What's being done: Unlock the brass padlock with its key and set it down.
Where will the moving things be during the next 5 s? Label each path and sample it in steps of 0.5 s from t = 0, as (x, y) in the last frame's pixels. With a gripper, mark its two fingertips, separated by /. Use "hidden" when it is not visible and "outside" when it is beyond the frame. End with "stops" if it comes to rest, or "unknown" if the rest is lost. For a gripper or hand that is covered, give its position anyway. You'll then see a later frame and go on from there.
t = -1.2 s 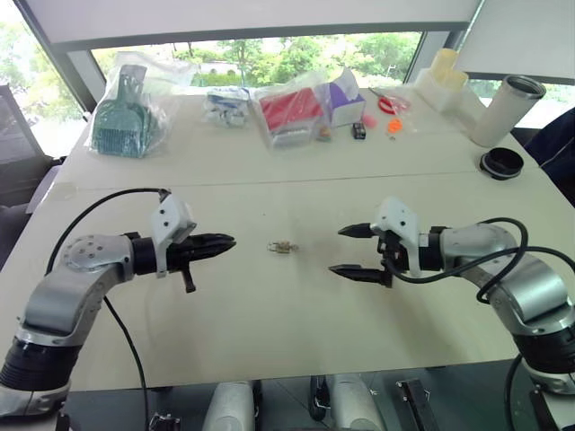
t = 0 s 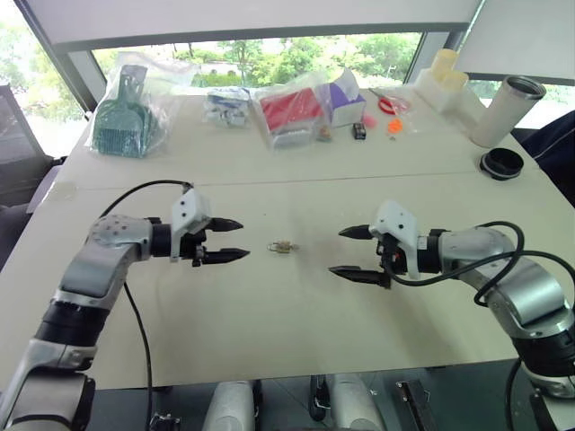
brass padlock: (280, 247) (280, 247) (280, 247) (282, 240) (283, 229) (284, 224) (283, 228) (284, 226) (283, 215) stops
small silver key: (295, 247) (295, 247) (295, 247) (295, 241) (297, 231) (297, 226) (297, 230) (297, 228) (297, 215) (296, 210) (298, 211)
left gripper: (243, 226)/(251, 252) (266, 230)/(271, 257) (285, 239)/(285, 256) (288, 234)/(290, 247) (288, 224)/(291, 237) (288, 218)/(291, 232) (289, 222)/(290, 236) (289, 221)/(290, 234) (287, 210)/(290, 223) (286, 206)/(290, 218) (287, 205)/(290, 217)
right gripper: (338, 233)/(328, 268) (341, 237)/(329, 271) (344, 241)/(330, 275) (329, 234)/(320, 263) (305, 224)/(303, 242) (291, 220)/(293, 229) (293, 226)/(293, 231) (293, 225)/(293, 230) (292, 212)/(295, 217) (289, 196)/(292, 229) (285, 203)/(288, 219)

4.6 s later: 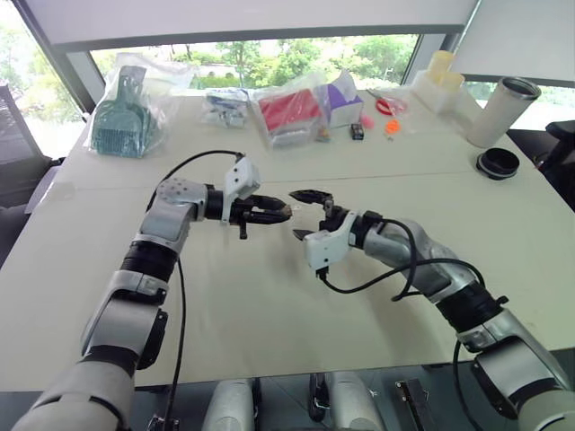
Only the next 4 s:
brass padlock: (282, 211) (283, 212) (283, 214) (284, 214) (284, 214) (283, 213) (286, 217) (294, 227) (297, 231)
small silver key: (296, 209) (298, 211) (298, 213) (299, 213) (299, 214) (298, 214) (301, 220) (308, 229) (311, 232)
left gripper: (287, 206)/(290, 217) (287, 205)/(290, 217) (287, 191)/(292, 223) (280, 197)/(282, 211) (275, 207)/(277, 213) (273, 214)/(274, 217) (260, 215)/(262, 217) (246, 221)/(248, 224) (247, 231)/(249, 233)
right gripper: (288, 194)/(292, 231) (284, 206)/(287, 215) (282, 208)/(286, 216) (283, 209)/(286, 217) (284, 209)/(287, 217) (283, 209)/(286, 218) (287, 213)/(288, 223) (304, 219)/(305, 241) (336, 223)/(332, 264)

